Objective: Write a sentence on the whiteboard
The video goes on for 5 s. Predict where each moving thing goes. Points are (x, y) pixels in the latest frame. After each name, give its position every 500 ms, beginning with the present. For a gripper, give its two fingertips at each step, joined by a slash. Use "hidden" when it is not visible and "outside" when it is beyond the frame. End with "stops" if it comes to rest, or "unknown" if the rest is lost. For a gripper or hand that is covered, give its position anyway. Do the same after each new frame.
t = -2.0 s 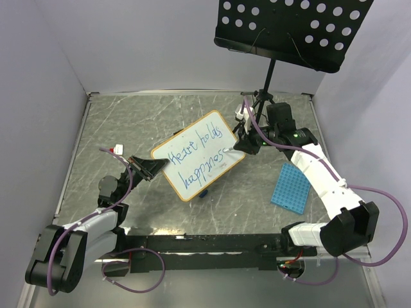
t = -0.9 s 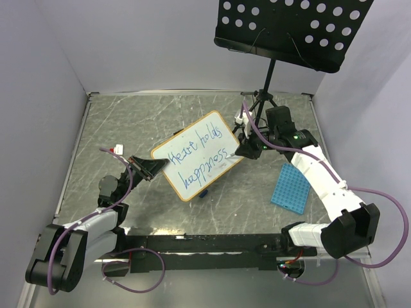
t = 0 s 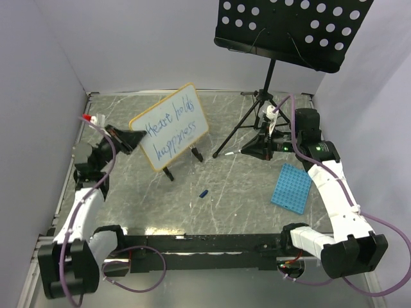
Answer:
yellow-framed whiteboard: (170, 126) (168, 133) (170, 135) (171, 140) (172, 145) (170, 139) (164, 126) (166, 133) (168, 137) (170, 140) (170, 142)
white marker pen: (240, 151) (238, 155) (237, 155) (237, 155) (236, 156) (235, 157) (233, 160) stops
robot's left gripper: (145, 131)/(145, 131) (143, 133)/(144, 134) (145, 136)/(145, 136) (144, 139)/(144, 139) (145, 145)/(145, 145) (143, 139)/(143, 139) (139, 125)/(139, 125) (141, 133)/(141, 133) (143, 137)/(143, 137) (145, 142)/(145, 143) (143, 145)/(144, 145)
robot's right gripper: (241, 150)/(242, 148) (240, 153)/(241, 151) (239, 153)/(240, 151) (239, 153)/(239, 152) (238, 154)/(239, 152) (236, 155)/(237, 153) (234, 158)/(235, 156) stops

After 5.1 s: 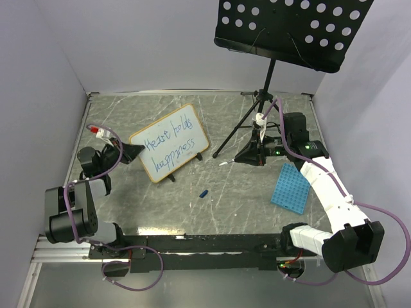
white marker pen: (233, 161) (233, 161) (233, 161) (233, 161) (234, 161) (237, 161) (238, 161) (238, 161) (238, 161) (237, 163) (231, 169)
robot's left gripper: (143, 146)/(144, 146) (141, 150)/(144, 151) (136, 149)/(146, 151) (123, 147)/(139, 147) (119, 139)/(137, 136) (188, 185)/(203, 189) (202, 190)/(210, 194) (200, 193)/(204, 196) (203, 194)/(204, 195) (198, 192)/(198, 192) (199, 184)/(199, 184)

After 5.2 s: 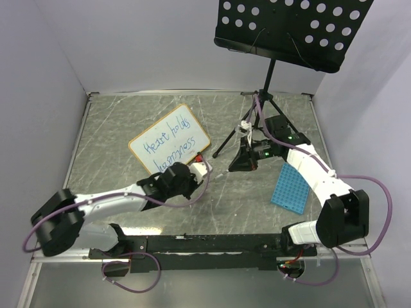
white marker pen: (229, 171) (225, 174) (224, 175) (224, 175) (223, 176) (222, 176) (222, 176) (223, 176) (223, 175) (223, 176) (220, 178)
robot's left gripper: (199, 184)/(199, 184) (204, 184)/(204, 185) (205, 188)/(205, 189) (206, 187)/(206, 188) (207, 187)/(207, 187) (207, 187)/(207, 188) (207, 187)/(207, 188) (207, 187)/(207, 188) (207, 188)/(207, 188) (207, 187)/(208, 187) (210, 186)/(210, 186)
robot's right gripper: (229, 169)/(229, 167) (225, 172)/(225, 171) (225, 172)/(225, 171) (225, 173)/(225, 171) (224, 173)/(224, 172) (223, 174)/(223, 173) (224, 174)/(224, 172) (224, 173)/(224, 172) (225, 173)/(225, 171) (223, 174)/(223, 173) (219, 176)/(220, 175)

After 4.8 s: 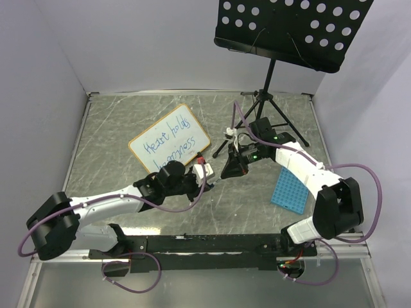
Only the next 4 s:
white marker pen: (221, 178) (218, 178) (216, 177) (215, 179) (216, 186) (227, 192) stops
blue marker cap: (209, 186) (208, 186) (207, 187) (207, 190) (211, 199) (220, 204) stops
robot's left gripper: (210, 187)/(210, 187) (208, 186)/(208, 187) (208, 186)/(208, 187) (207, 185)/(207, 186) (189, 164)/(202, 176) (157, 161)/(175, 165) (131, 144)/(154, 144) (126, 147)/(149, 147) (127, 148)/(150, 148)
robot's right gripper: (221, 177)/(221, 175) (216, 177)/(216, 175) (214, 177)/(215, 175) (213, 175)/(213, 174) (214, 186)/(215, 184) (224, 178)/(232, 167) (261, 141)/(283, 129) (275, 140)/(301, 134) (273, 144)/(299, 139)

